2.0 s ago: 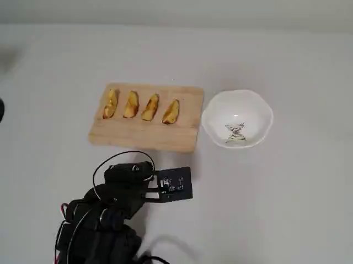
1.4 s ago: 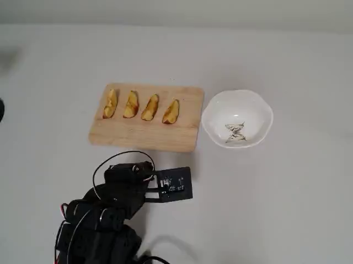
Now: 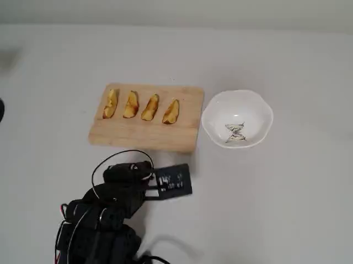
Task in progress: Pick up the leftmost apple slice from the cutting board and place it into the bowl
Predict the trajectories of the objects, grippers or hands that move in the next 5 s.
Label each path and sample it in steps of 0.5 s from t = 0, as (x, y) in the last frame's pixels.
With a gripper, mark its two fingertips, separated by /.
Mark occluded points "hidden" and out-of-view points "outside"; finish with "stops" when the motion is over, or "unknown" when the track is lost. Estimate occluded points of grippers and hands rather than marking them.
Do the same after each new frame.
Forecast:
apple slice: (110, 104) (110, 104) (110, 104) (114, 101) (117, 98) (134, 81) (174, 81) (232, 112) (239, 134) (240, 137) (240, 137)
black robot gripper: (134, 189)/(133, 184) (127, 179)/(122, 176) (114, 118)/(103, 110) (117, 114)/(106, 106) (120, 109)/(110, 102) (131, 89)/(126, 80) (168, 88)/(169, 77) (226, 114)/(232, 100) (211, 105)/(219, 84) (138, 91)/(139, 78) (120, 153)/(120, 147)

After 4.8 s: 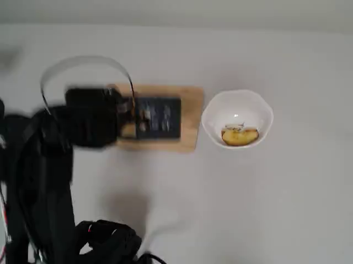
black robot gripper: (113, 135)/(113, 128) (130, 182)/(130, 176) (133, 187)/(133, 182) (136, 193)/(136, 187) (137, 196)/(137, 190) stops

